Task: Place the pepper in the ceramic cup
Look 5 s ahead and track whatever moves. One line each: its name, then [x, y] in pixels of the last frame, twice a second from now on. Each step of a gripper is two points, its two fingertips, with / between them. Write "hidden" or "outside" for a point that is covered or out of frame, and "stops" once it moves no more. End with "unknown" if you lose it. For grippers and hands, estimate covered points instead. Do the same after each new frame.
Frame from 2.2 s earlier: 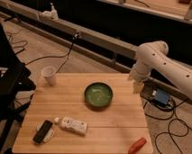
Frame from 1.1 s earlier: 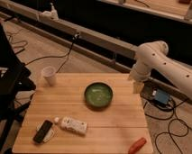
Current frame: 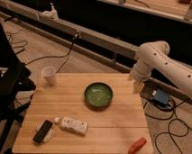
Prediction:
robot's right gripper: [135, 95]/[129, 81] [135, 100]/[127, 86] [137, 112]/[128, 98] [141, 122]/[130, 106] [141, 121]/[129, 107] [140, 132]/[127, 118] [143, 148]/[129, 132] [144, 152]/[131, 136] [145, 152]/[132, 135] [144, 152]/[131, 136] [141, 148]/[135, 139]

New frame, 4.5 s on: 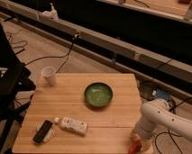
red pepper: [137, 146] [136, 144] [136, 137] [129, 118] [119, 95] [117, 93] [105, 85] [86, 76] [77, 73] [72, 69] [67, 66]
robot's right gripper: [144, 152]/[131, 136] [141, 148]/[135, 139] [140, 141]/[139, 140] [133, 114]/[132, 113] [120, 93]/[120, 92] [120, 93]/[120, 92] [110, 82]/[110, 81] [89, 76]/[88, 75] [77, 74]/[77, 73] [77, 73]/[77, 72] [71, 65]/[70, 64]

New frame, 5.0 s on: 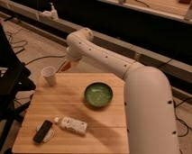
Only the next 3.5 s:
red pepper: [67, 66] [62, 62] [57, 59] [52, 57] [51, 62] [50, 66] [49, 70] [49, 70]
robot's right gripper: [71, 65]/[70, 64] [59, 57]/[59, 56] [57, 55]/[56, 54] [55, 57]/[55, 56] [53, 64]/[52, 63] [57, 71]/[51, 64] [58, 74]/[46, 63] [58, 74]/[46, 62]

